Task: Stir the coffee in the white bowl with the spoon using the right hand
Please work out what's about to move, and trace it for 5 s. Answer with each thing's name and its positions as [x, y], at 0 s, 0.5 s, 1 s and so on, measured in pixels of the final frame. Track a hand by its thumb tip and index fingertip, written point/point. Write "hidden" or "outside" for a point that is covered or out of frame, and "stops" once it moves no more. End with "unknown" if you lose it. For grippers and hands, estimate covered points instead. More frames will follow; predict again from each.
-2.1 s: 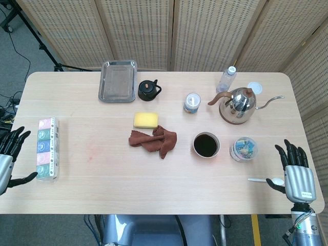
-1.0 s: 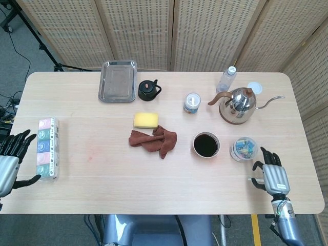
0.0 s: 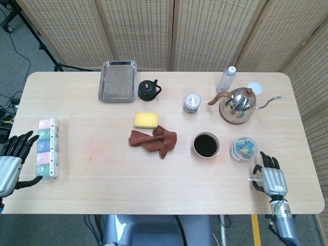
white plastic spoon: [268, 181] [268, 181] [268, 181] [268, 181] [268, 181] [268, 181] [268, 181] [271, 180] [272, 176] [256, 168] [231, 156]
right robot hand: [253, 181]/[254, 174] [253, 182]/[254, 175] [253, 183]/[254, 176] [254, 183]/[255, 177] [255, 183]/[256, 177] [256, 182]/[256, 178] [257, 182]/[258, 179] [260, 179]/[261, 178] [263, 174]/[264, 172] [246, 166]/[248, 164] [221, 154]/[223, 153]

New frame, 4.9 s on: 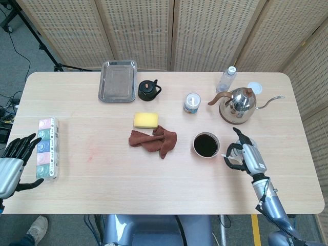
white plastic spoon: [236, 159] [214, 142] [204, 138] [202, 143] [201, 146] [205, 141] [213, 146] [207, 148] [208, 142] [215, 142] [211, 149]
right robot hand: [225, 157]/[227, 156] [207, 141]/[209, 139] [195, 134]/[197, 133] [192, 139]/[194, 138] [190, 142]/[192, 141] [195, 137]/[197, 136] [204, 143]/[206, 141] [196, 144]/[198, 143] [198, 138]/[200, 137] [210, 139]/[212, 138] [203, 146]/[206, 144]

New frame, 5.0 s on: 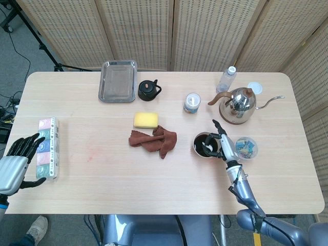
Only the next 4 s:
white plastic spoon: [211, 149] [206, 144] [214, 144] [210, 148] [208, 145] [212, 143] [209, 147] [200, 148] [200, 148]
right robot hand: [203, 146]/[206, 144] [198, 140]/[200, 139] [208, 141]/[210, 140] [202, 145]/[204, 144] [200, 141]/[202, 140] [205, 139]/[207, 138] [204, 145]/[207, 138] [205, 152]/[211, 124] [223, 156]/[228, 124]

